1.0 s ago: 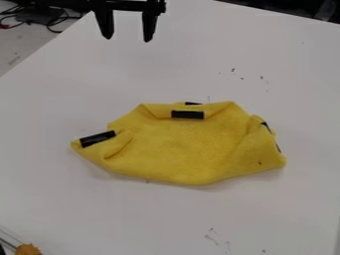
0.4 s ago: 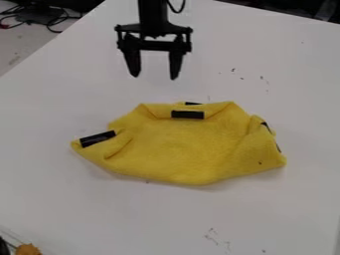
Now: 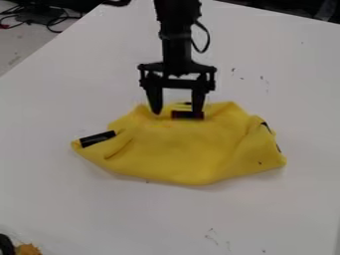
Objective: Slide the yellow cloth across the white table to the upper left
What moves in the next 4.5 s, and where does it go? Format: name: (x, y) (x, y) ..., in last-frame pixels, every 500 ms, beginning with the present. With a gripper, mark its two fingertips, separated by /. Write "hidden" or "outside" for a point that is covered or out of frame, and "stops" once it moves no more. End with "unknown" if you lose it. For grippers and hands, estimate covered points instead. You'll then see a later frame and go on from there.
yellow cloth: (186, 144) (186, 144) (186, 144) (164, 133) (142, 121) (121, 111) (103, 106) (89, 101) stops
black robot gripper: (157, 114)/(196, 117) (152, 134)/(190, 137) (149, 139)/(184, 142) (129, 129)/(163, 131) (109, 118)/(141, 120) (90, 109)/(121, 110) (74, 104)/(105, 105) (60, 95)/(90, 96) (47, 69)/(82, 69) (69, 60)/(105, 61)

